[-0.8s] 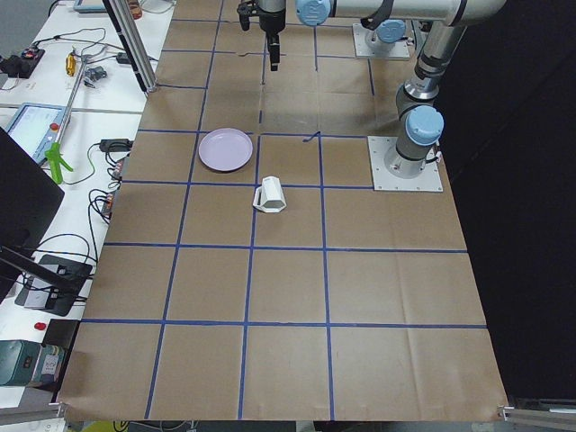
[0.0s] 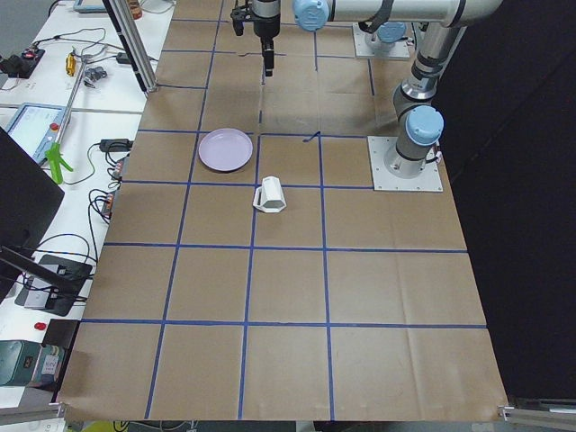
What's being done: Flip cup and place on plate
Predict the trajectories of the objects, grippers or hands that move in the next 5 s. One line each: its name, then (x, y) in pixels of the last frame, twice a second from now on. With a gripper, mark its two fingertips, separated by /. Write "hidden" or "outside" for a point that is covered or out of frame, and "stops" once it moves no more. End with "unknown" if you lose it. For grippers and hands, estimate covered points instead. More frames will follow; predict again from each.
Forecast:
white faceted cup: (271, 195) (271, 195) (271, 195) (271, 195) (271, 195) (271, 195) (271, 195) (269, 194) (266, 193) (265, 174) (263, 152)
black robot gripper: (269, 77)/(269, 69) (264, 123)/(265, 115) (262, 164)/(263, 156) (264, 193)/(265, 184) (264, 190)/(265, 188) (264, 186)/(265, 191) (264, 181)/(265, 194) (264, 182)/(265, 192) (265, 184)/(265, 190) (264, 166)/(265, 171) (261, 145)/(262, 149)

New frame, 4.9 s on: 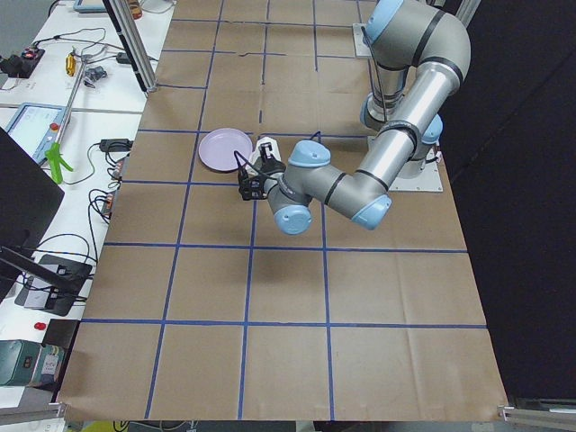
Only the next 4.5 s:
white faceted cup: (265, 155) (252, 137) (238, 120) (226, 113) (221, 132) (221, 141) (225, 143) stops
black robot gripper: (263, 148)/(264, 152) (250, 130)/(251, 131) (238, 112)/(238, 110) (227, 104)/(227, 101) (222, 124)/(222, 120) (221, 133)/(222, 128) (224, 135)/(225, 129) (246, 109)/(246, 102) (269, 86)/(269, 79) (287, 70)/(287, 64)

